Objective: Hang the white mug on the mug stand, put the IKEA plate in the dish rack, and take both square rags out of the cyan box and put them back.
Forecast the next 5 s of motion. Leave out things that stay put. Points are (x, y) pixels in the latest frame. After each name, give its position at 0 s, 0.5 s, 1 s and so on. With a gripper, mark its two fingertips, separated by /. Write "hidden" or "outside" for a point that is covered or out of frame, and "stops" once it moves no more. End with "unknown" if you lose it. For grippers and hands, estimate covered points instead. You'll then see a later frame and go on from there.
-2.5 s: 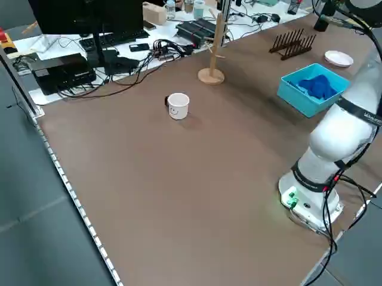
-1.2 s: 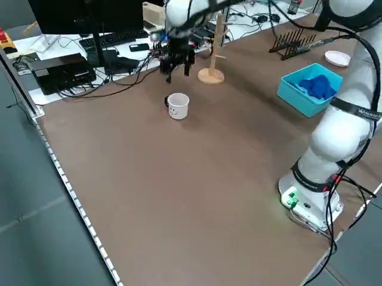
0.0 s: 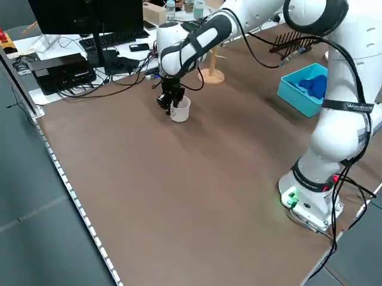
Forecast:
white mug: (179, 109) (180, 92) (188, 72) (205, 49) (209, 49) (212, 49) (211, 50) (210, 51) stops
pale pink plate: (338, 58) (338, 58) (338, 58) (338, 58) (338, 58) (339, 58) (342, 53) (344, 49) (346, 45) hidden hidden
robot's left gripper: (175, 110)/(168, 114) (171, 101)/(170, 101) (183, 62)/(182, 62) (200, 46)/(199, 46) (202, 44)/(201, 44) (207, 47)/(206, 47) (211, 47)/(209, 48) (215, 35)/(204, 42) (244, 27)/(227, 32) (284, 38)/(267, 42) (308, 56)/(291, 59)
robot's right gripper: (333, 15)/(327, 18) (338, 20)/(333, 23) (337, 30)/(333, 33) (341, 37)/(338, 40) (343, 46)/(341, 50) (341, 50)/(339, 54) (339, 52)/(338, 54) (339, 52)/(339, 52) (352, 33)/(352, 33) (360, 8)/(360, 8) outside

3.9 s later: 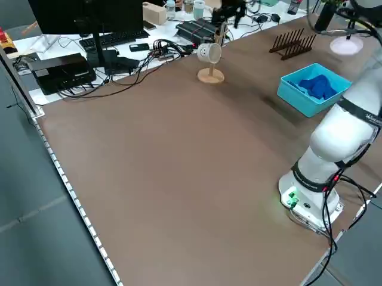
pale pink plate: (346, 45) hidden hidden hidden hidden hidden hidden hidden hidden (309, 20) (309, 23)
blue rag with grey edging: (301, 91) (301, 91) (301, 91) (301, 91) (301, 91) (301, 90) (300, 88) (298, 83) (286, 74) (268, 61) (250, 75)
robot's left gripper: (234, 28)/(218, 34) (280, 37)/(263, 41) (303, 50)/(286, 54) (315, 73)/(299, 75) (310, 88)/(296, 91) (307, 93)/(294, 95) (300, 94)/(296, 95) (299, 88)/(298, 88) (305, 70)/(304, 70) (281, 52)/(280, 52) (253, 67)/(252, 67)
robot's right gripper: (348, 39)/(348, 39) (360, 13)/(360, 13) outside outside outside (327, 2)/(326, 2) (325, 1)/(325, 1) (325, 1)/(324, 1) (324, 3)/(323, 3) (321, 5)/(321, 5) (320, 10)/(320, 11)

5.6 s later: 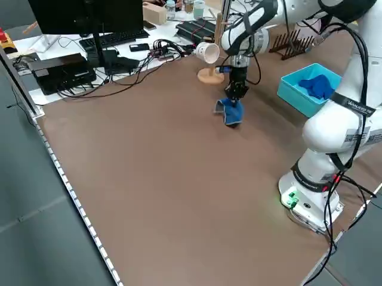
blue rag with grey edging: (230, 111) (208, 124) (187, 137) (203, 126) (219, 115) (220, 115) (200, 130) (186, 141) (200, 131) (213, 121) (226, 100)
dark blue rag: (318, 87) (318, 87) (318, 87) (318, 87) (318, 87) (318, 87) (318, 87) (318, 86) (319, 83) (319, 79) (321, 61)
robot's left gripper: (236, 107)/(235, 107) (218, 120)/(217, 120) (191, 131)/(190, 132) (191, 130)/(190, 130) (221, 114)/(220, 114) (234, 107)/(233, 107) (210, 125)/(209, 125) (186, 142)/(185, 143) (194, 137)/(193, 138) (222, 117)/(222, 118) (228, 104)/(227, 104)
robot's right gripper: (319, 14)/(317, 15) (321, 11)/(311, 19) (317, 12)/(304, 22) (321, 14)/(308, 24) outside/(321, 3) (330, 14)/(321, 16) (332, 38)/(324, 41) (328, 62)/(321, 66) (324, 75)/(317, 79) (321, 79)/(319, 80) (324, 47)/(323, 47)

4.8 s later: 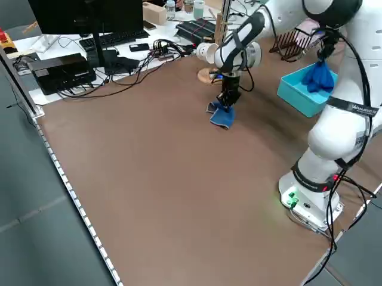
blue rag with grey edging: (221, 114) (233, 79) (271, 61) (293, 67) (304, 76) (307, 85) (304, 92) (303, 97) stops
dark blue rag: (319, 77) (325, 38) (329, 24) (335, 26) (338, 36) (340, 47) (346, 50) (345, 54) (337, 58) (335, 60) (340, 54)
robot's left gripper: (228, 112)/(227, 112) (237, 75)/(236, 75) (278, 57)/(277, 57) (300, 62)/(299, 62) (315, 72)/(314, 72) (313, 75)/(308, 76) (308, 55)/(294, 59) (278, 27)/(264, 29) (252, 2)/(235, 6) outside outside
robot's right gripper: (320, 65)/(320, 65) (328, 25)/(327, 25) (334, 11)/(334, 11) (341, 7)/(341, 7) (340, 27)/(340, 27) (341, 38)/(340, 38) (350, 40)/(350, 40) (349, 45)/(349, 45) (332, 54)/(331, 54) (333, 52)/(333, 52) (343, 46)/(343, 46)

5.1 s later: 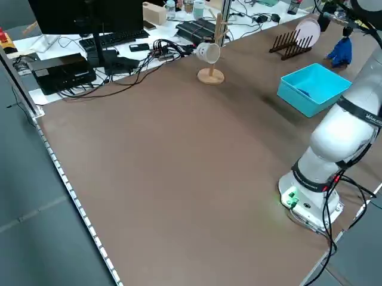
dark blue rag: (341, 53) (343, 42) (344, 44) (342, 55) (332, 72) (325, 82) (322, 86) stops
robot's right gripper: (344, 43)/(344, 43) (346, 25)/(346, 25) (349, 26)/(349, 26) (350, 43)/(350, 43) (339, 61)/(339, 61) (335, 65)/(330, 66) (332, 40)/(317, 41) outside outside outside outside

